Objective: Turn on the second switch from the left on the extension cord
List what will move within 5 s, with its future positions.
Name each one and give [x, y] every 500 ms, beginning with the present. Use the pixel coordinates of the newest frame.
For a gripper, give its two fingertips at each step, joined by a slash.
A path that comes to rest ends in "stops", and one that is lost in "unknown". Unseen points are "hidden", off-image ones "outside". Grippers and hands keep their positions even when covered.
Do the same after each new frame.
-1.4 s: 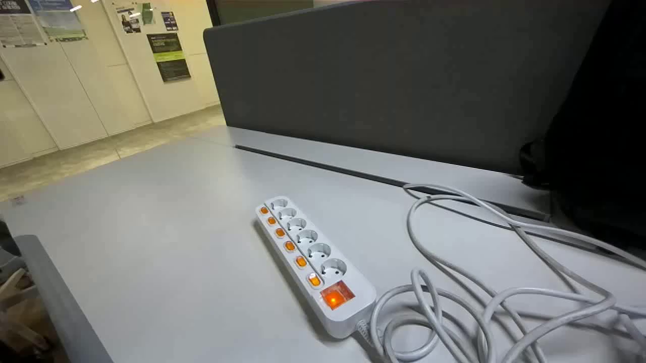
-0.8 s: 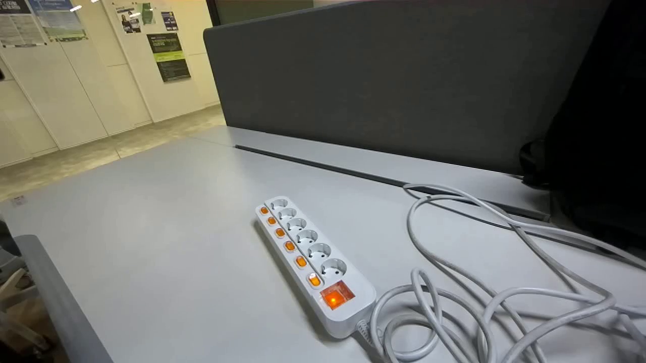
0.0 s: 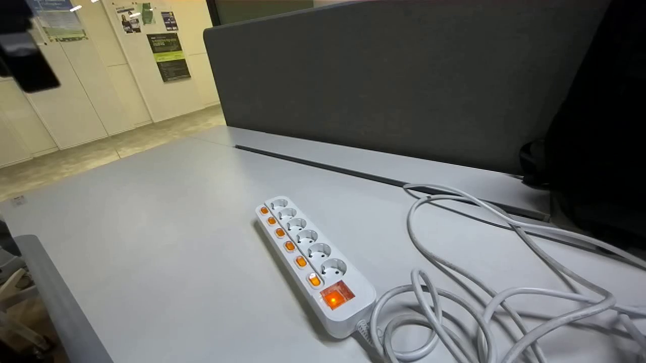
gripper: [46, 85]/[19, 73] [175, 136]/[140, 133] [235, 165]/[211, 162] [254, 169]/[249, 168] [258, 172]/[258, 172] [263, 204]/[263, 204] [262, 226]/[262, 226] [266, 214]/[266, 214] [269, 214]/[268, 214] stops

